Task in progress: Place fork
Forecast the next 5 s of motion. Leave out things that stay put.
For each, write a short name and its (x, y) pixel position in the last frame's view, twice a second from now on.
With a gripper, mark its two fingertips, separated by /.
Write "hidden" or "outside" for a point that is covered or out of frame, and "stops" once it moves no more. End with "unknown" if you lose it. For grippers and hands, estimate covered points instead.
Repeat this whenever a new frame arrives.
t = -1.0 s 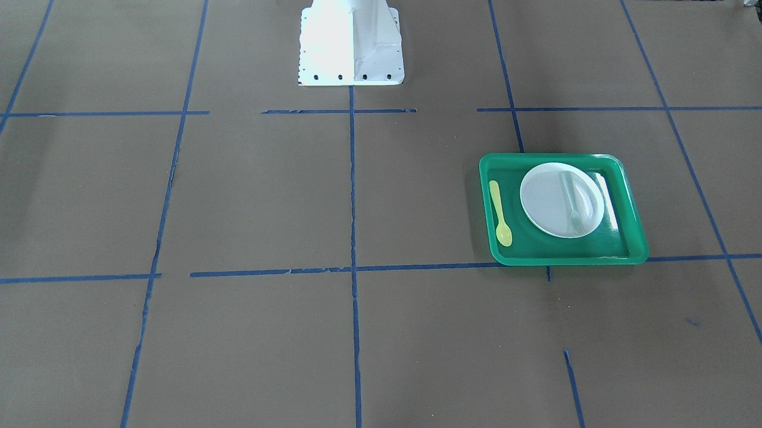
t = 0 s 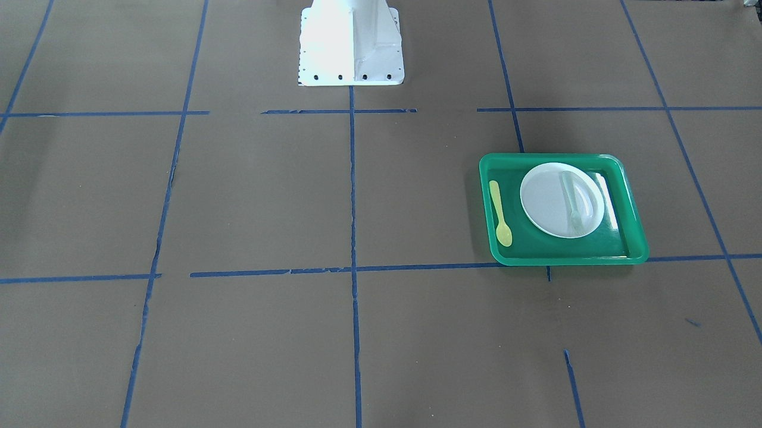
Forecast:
pale green plastic fork: (571, 200) (571, 200) (571, 200) (571, 200) (571, 200) (571, 200) (571, 200) (570, 199) (569, 199) (575, 198) (600, 195)
robot's left gripper: outside (697, 166)/(654, 162) (609, 179)/(569, 179) (585, 187)/(547, 187) (585, 193)/(549, 193) (583, 194)/(547, 195) (578, 194)/(548, 195) (575, 196)/(552, 196) (566, 195)/(559, 195) (569, 185)/(561, 185) (594, 181)/(586, 180)

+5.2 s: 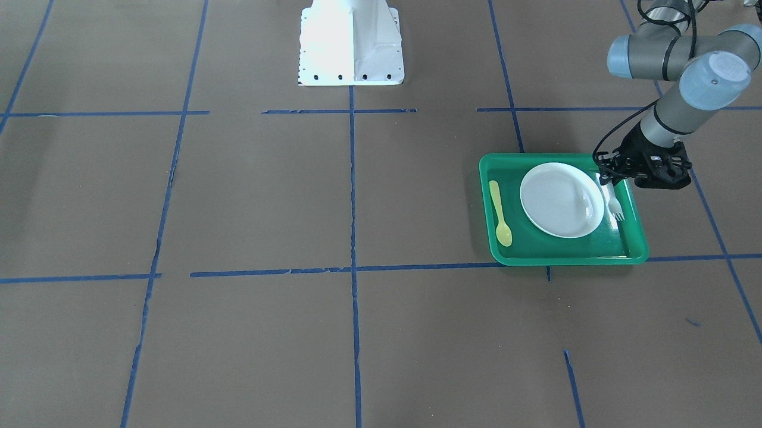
robot's left gripper: (608, 182)/(600, 182) (616, 187)/(608, 187) (616, 188)/(606, 188) (642, 187)/(606, 185) (724, 193)/(675, 188) outside outside outside stops

